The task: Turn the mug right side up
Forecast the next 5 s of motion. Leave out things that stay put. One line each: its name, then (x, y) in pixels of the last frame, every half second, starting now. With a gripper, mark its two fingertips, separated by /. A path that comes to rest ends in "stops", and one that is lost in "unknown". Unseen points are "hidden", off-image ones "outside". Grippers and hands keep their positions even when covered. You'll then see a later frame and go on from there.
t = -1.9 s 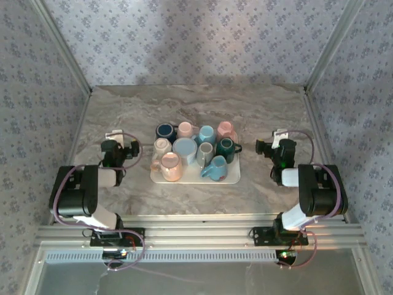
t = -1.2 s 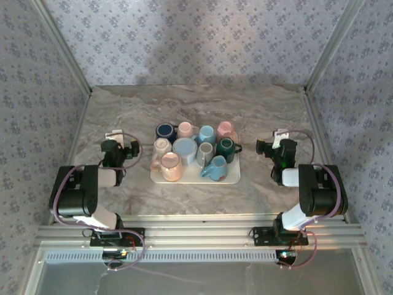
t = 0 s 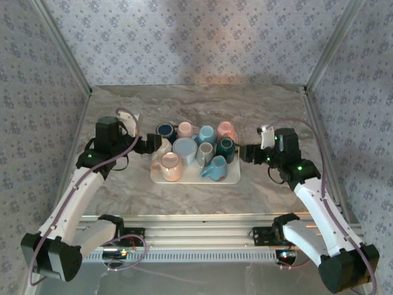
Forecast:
blue mug with red flower: (216, 168) (216, 168) (216, 168) (216, 168) (217, 168) (219, 169) (222, 165) (223, 146) (219, 111) (210, 92) (200, 83)
robot's left gripper: (141, 132)/(160, 136) (159, 144)/(175, 150) (163, 146)/(177, 152) (163, 147)/(178, 154) (162, 148)/(177, 154) (163, 149)/(178, 154) (164, 144)/(179, 150) (163, 126)/(179, 127) (168, 117)/(180, 118) (180, 100)/(193, 99) (189, 103)/(200, 94)
robot's right gripper: (240, 148)/(253, 147) (220, 167)/(237, 163) (212, 164)/(232, 163) (209, 163)/(229, 162) (212, 163)/(228, 164) (214, 163)/(229, 164) (221, 159)/(233, 163) (230, 137)/(238, 145) (232, 103)/(233, 115) (219, 86)/(218, 96) (214, 78)/(211, 89)

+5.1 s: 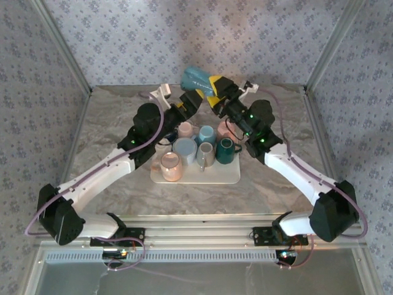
blue mug with red flower: (198, 82) (193, 82) (190, 80) (190, 78) (181, 80) (162, 88) (134, 114) (130, 127) (133, 121) (136, 118) (144, 110)
robot's left gripper: (191, 103)/(201, 93) (188, 94)/(194, 82) (187, 89)/(192, 76) (189, 84)/(192, 76) (185, 85)/(192, 81) (151, 86)/(163, 85) (122, 121)/(138, 121) (120, 125)/(134, 124) (124, 118)/(138, 119) (124, 116)/(141, 118) (124, 117)/(141, 119)
robot's right gripper: (212, 79)/(208, 89) (205, 81)/(202, 91) (203, 79)/(199, 89) (205, 78)/(200, 87) (206, 82)/(199, 95) (245, 99)/(245, 112) (258, 123)/(267, 135) (268, 127)/(275, 140) (265, 130)/(273, 143) stops

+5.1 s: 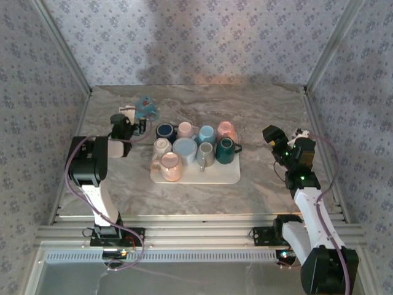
blue mug with red flower: (146, 109) (145, 109) (145, 109) (145, 109) (147, 109) (150, 108) (136, 114) (134, 120) (131, 122) (130, 122) (131, 118)
robot's left gripper: (124, 117)/(141, 119) (124, 98)/(141, 108) (131, 96)/(143, 110) (134, 97)/(145, 111) (137, 104)/(146, 117) (140, 108)/(148, 114) (129, 115)/(141, 116) (127, 120)/(139, 119) (124, 123)/(138, 122) (121, 124)/(134, 122) (123, 120)/(136, 119)
robot's right gripper: (265, 128)/(272, 142) (264, 132)/(272, 145) (252, 129)/(259, 142) (244, 126)/(250, 139) (244, 125)/(250, 138) (244, 126)/(251, 138) (243, 125)/(249, 137) (244, 122)/(249, 134) (246, 117)/(251, 128) (248, 113)/(253, 125) (249, 111)/(254, 123)

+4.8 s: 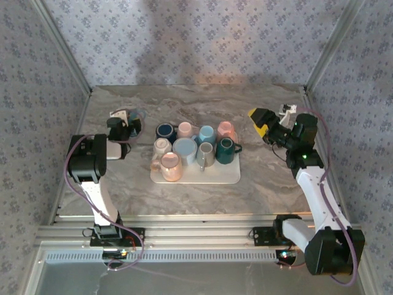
blue mug with red flower: (130, 122) (132, 113) (135, 105) (138, 98) (145, 95) (152, 92) (160, 92) (188, 99) (246, 108) (268, 111) (266, 108)
robot's left gripper: (122, 122)/(135, 120) (124, 118)/(137, 116) (129, 115)/(141, 115) (132, 97)/(145, 101) (142, 92)/(153, 97) (146, 92)/(158, 98) (152, 93)/(163, 100) (151, 96)/(167, 104) (159, 106)/(176, 114) (169, 111)/(185, 119) (171, 113)/(187, 122)
robot's right gripper: (249, 113)/(254, 124) (250, 110)/(255, 122) (224, 113)/(234, 117) (168, 111)/(176, 106) (163, 106)/(168, 102) (165, 104)/(169, 102) (166, 100)/(169, 99) (194, 101)/(196, 100) (264, 118)/(266, 118) (267, 118)/(269, 118) (265, 114)/(267, 114)

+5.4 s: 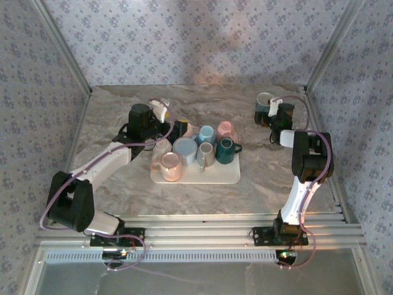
dark green mug: (226, 151) (226, 151) (226, 151) (226, 151) (226, 151) (227, 151) (227, 151) (229, 149) (237, 130) (233, 122) (229, 114)
robot's left gripper: (170, 114)/(187, 122) (168, 116)/(185, 124) (161, 136)/(178, 138) (158, 140)/(175, 141) (156, 143)/(174, 144) (156, 143)/(173, 143) (156, 143)/(173, 143) (158, 137)/(175, 138) (174, 130)/(186, 125) (196, 119)/(204, 117) (210, 116)/(216, 118)
robot's right gripper: (258, 113)/(271, 112) (268, 119)/(287, 122) (221, 147)/(238, 141) (220, 149)/(237, 144) (216, 146)/(234, 141) (220, 146)/(238, 143) (220, 147)/(238, 144) (227, 142)/(241, 141) (244, 123)/(254, 131) (244, 108)/(247, 118) (240, 104)/(241, 115)

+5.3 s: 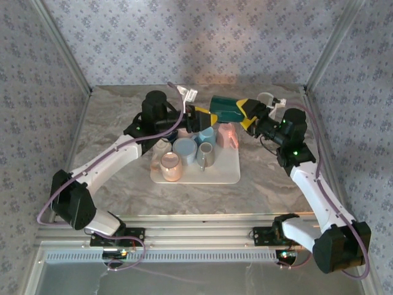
dark green mug: (227, 109) (238, 113) (248, 116) (254, 121) (253, 130) (253, 137) stops
robot's left gripper: (212, 114)/(217, 118) (216, 115)/(219, 118) (231, 120)/(232, 120) (263, 128)/(263, 129) (254, 137)/(255, 137) (258, 142)/(259, 142) (258, 148)/(259, 149) (258, 145)/(260, 148) (260, 138)/(266, 147) (260, 130)/(269, 141) (261, 132)/(270, 142)
robot's right gripper: (239, 104)/(239, 114) (236, 105)/(235, 115) (263, 104)/(262, 122) (285, 124)/(295, 142) (290, 130)/(301, 147) (290, 131)/(301, 148) (289, 132)/(300, 149) (276, 142)/(283, 152) (268, 145)/(275, 153) (269, 142)/(276, 150) (269, 141)/(276, 150)

